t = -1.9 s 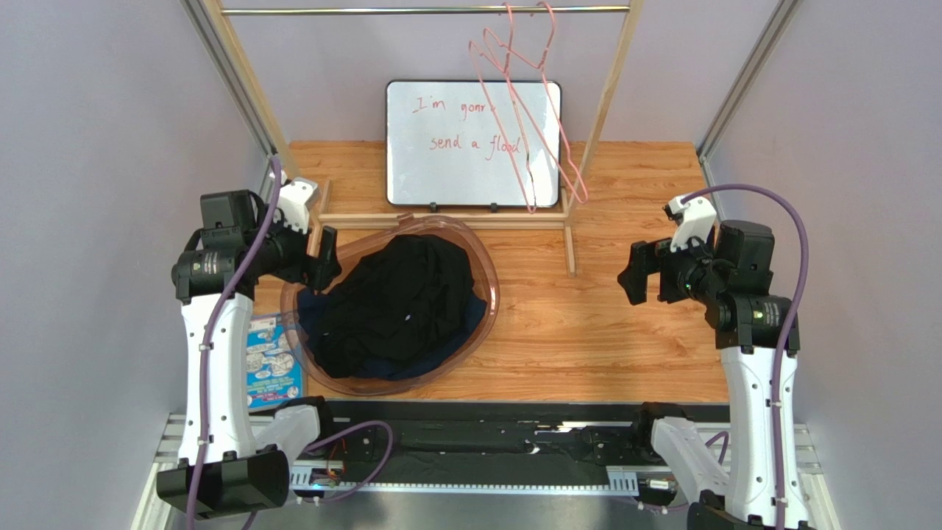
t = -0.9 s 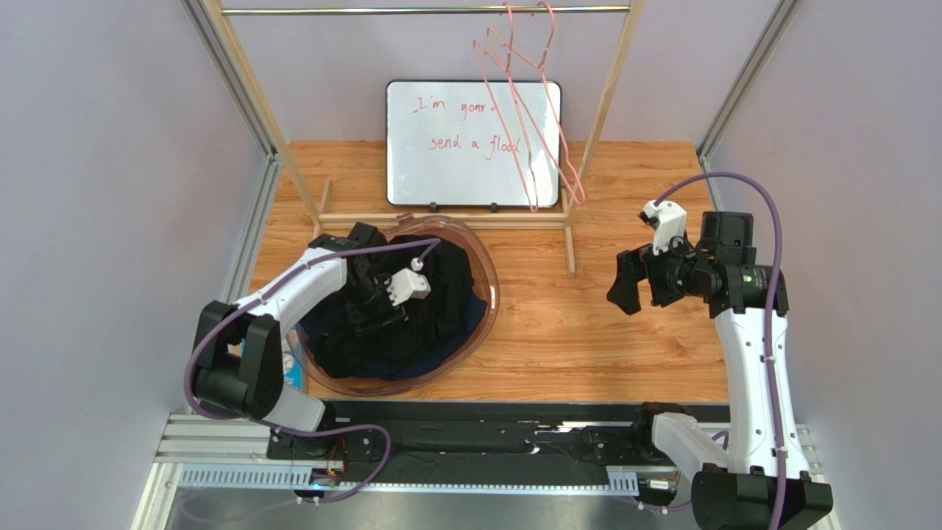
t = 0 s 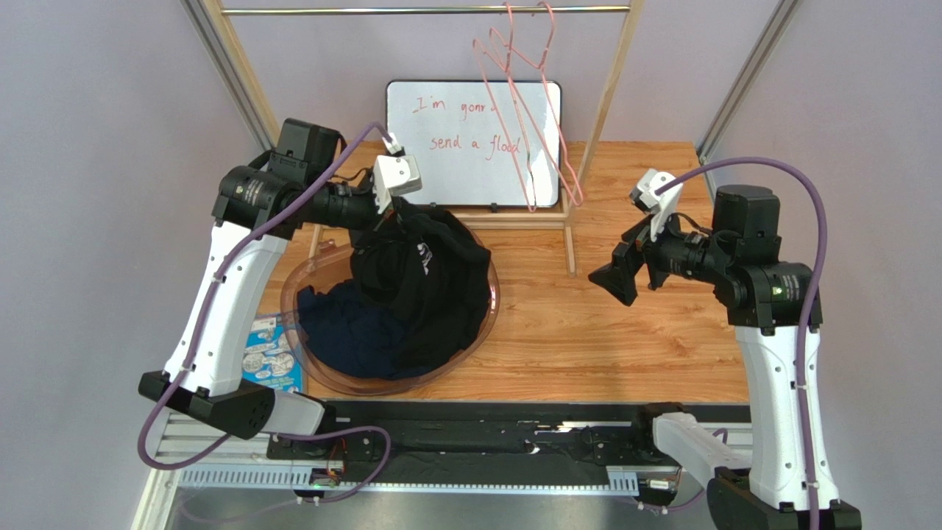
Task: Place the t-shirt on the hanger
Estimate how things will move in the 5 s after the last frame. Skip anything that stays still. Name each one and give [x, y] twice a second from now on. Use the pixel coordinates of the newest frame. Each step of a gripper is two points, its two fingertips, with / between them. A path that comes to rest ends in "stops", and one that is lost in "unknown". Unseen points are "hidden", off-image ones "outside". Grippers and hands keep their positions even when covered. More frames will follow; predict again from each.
black printed t-shirt: [424, 283] [440, 291] [446, 304] [459, 307] [467, 300] [473, 276] [452, 251] [452, 203] [444, 200] [420, 267] [422, 312]
robot's left gripper: [410, 237]/[410, 237] [441, 270]/[441, 270] [445, 289]/[445, 289] [405, 299]/[408, 343] [433, 311]/[437, 347] [435, 301]/[435, 301] [391, 255]/[391, 255] [350, 132]/[350, 132] [288, 27]/[288, 27] [291, 166]/[291, 166] [400, 298]/[400, 298]
robot's right gripper: [591, 276]/[621, 238] [516, 300]/[529, 248] [456, 271]/[456, 270] [524, 259]/[525, 259] [532, 243]/[532, 243] [522, 201]/[522, 201] [528, 153]/[528, 153] [549, 102]/[549, 102] [648, 37]/[648, 37] [476, 153]/[476, 153] [516, 254]/[516, 254]

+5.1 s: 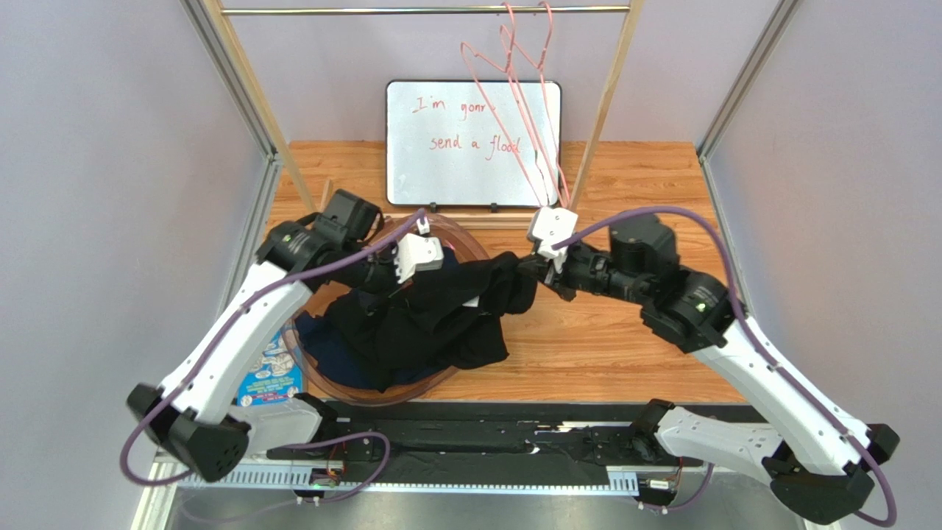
black printed t-shirt: [422, 317] [433, 319] [437, 321] [438, 318] [432, 295] [432, 281] [437, 318] [440, 324] [441, 306] [444, 328] [445, 330]
robot's left gripper: [407, 305]/[407, 305] [393, 290]/[399, 316] [410, 294]/[409, 325] [415, 303]/[412, 321] [413, 294]/[413, 294] [300, 152]/[300, 152] [348, 260]/[348, 260] [372, 278]/[372, 278] [376, 254]/[376, 254] [380, 292]/[380, 292] [375, 288]/[383, 312]
robot's right gripper: [517, 265]/[517, 264] [524, 283]/[524, 283] [528, 273]/[528, 273] [533, 262]/[533, 262] [532, 256]/[533, 256] [527, 110]/[528, 110] [521, 254]/[521, 254] [525, 273]/[525, 273] [539, 259]/[539, 259] [542, 289]/[542, 289] [530, 308]/[549, 270]

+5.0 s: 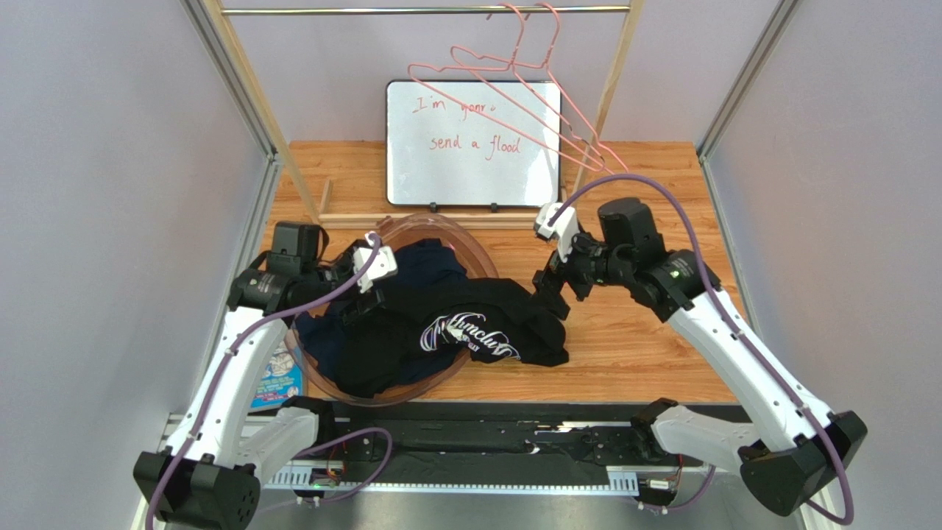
pink wire hanger: [508, 100] [505, 100] [505, 100] [499, 99] [491, 94] [488, 98] [501, 183] [531, 276] [542, 287] [539, 292] [535, 292]
robot's left gripper: [374, 277]/[385, 308] [375, 239]/[392, 280] [374, 242]/[392, 283] [373, 242]/[390, 284] [371, 242]/[389, 283] [372, 241]/[391, 282] [371, 240]/[391, 285] [381, 275]/[391, 311] [401, 283]/[401, 317] [412, 305]/[412, 309] [412, 300]/[412, 300]
robot's right gripper: [531, 301]/[551, 261] [541, 165]/[575, 129] [526, 137]/[555, 110] [526, 126]/[530, 123] [524, 116]/[524, 116] [520, 122]/[520, 122] [535, 177]/[535, 177] [576, 296]/[576, 296] stops

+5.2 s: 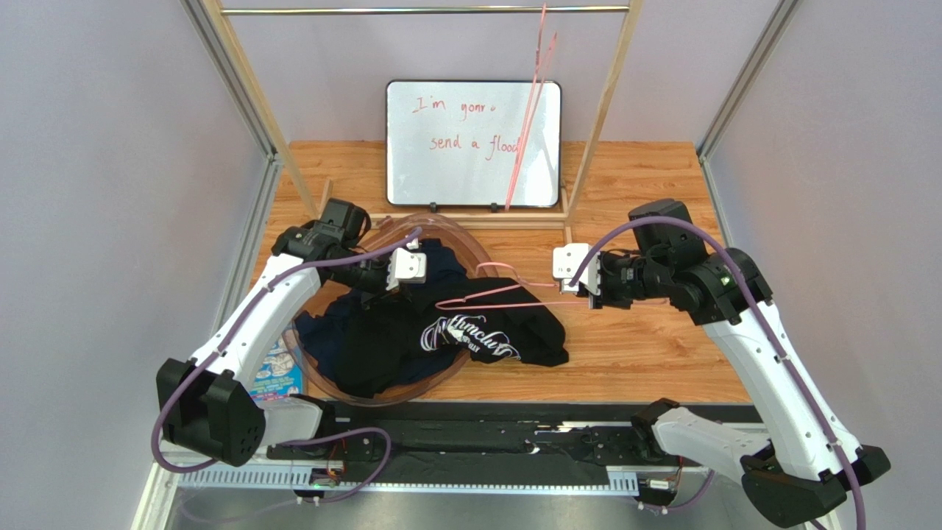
black printed t-shirt: [445, 330] [445, 330] [445, 330] [445, 330] [445, 330] [444, 329] [439, 328] [434, 325] [434, 321] stops
pink wire hanger: [533, 292] [524, 281] [512, 281] [496, 285] [486, 287] [475, 285] [459, 282] [448, 276] [446, 265] [444, 257] [442, 256]
robot's left gripper: [411, 301]/[411, 301] [411, 298]/[411, 298] [409, 293]/[409, 293] [409, 292]/[409, 295] [408, 296]/[406, 307] [411, 297]/[411, 298] [431, 290]/[431, 293] [439, 282]/[439, 282] [434, 264]/[434, 264] stops
robot's right gripper: [576, 290]/[576, 290] [562, 274]/[562, 274] [554, 271]/[554, 271] [526, 277]/[526, 277] [520, 282]/[520, 282] [508, 279]/[508, 278] [489, 283]/[489, 283] [477, 281]/[490, 243] [497, 295]/[499, 292] [493, 304]/[496, 298] [515, 281]/[522, 273]

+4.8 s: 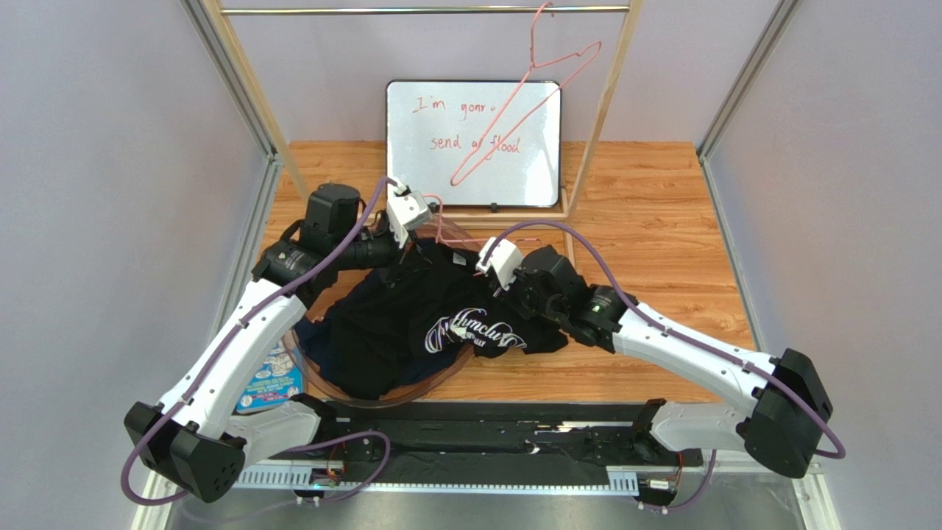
robot's left gripper: [432, 263]/[432, 263] [432, 263]/[432, 263] [431, 263]/[431, 263] [431, 263]/[431, 263] [431, 264]/[431, 264] [424, 261]/[424, 261] [411, 275]/[411, 275] [428, 272]/[428, 272] stops
robot's right gripper: [504, 292]/[509, 286] [517, 281]/[527, 270] [502, 276]/[531, 254] [497, 282]/[528, 262] [518, 284]/[534, 274] [537, 272]/[537, 272] [539, 274]/[539, 274] [518, 266]/[521, 261] [549, 273]/[568, 236] [568, 296]/[581, 247] [556, 285]/[557, 265]

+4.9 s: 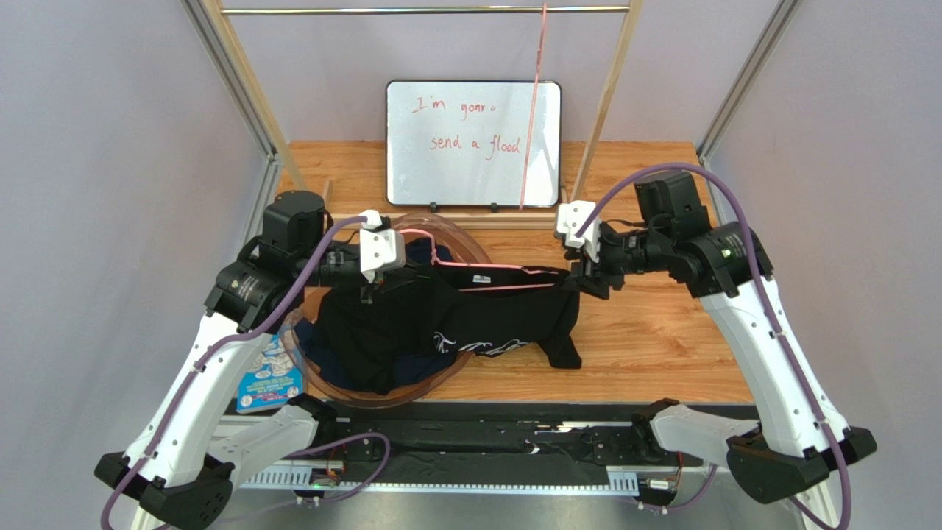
robot's right gripper: [563, 285]/[565, 260] [532, 284]/[532, 277] [513, 287]/[511, 246] [572, 316]/[577, 265] [557, 293]/[557, 280] [537, 286]/[537, 282] [532, 290]/[532, 279] [560, 291]/[562, 257] [558, 282]/[559, 267] [548, 275]/[548, 275] [506, 268]/[506, 268]

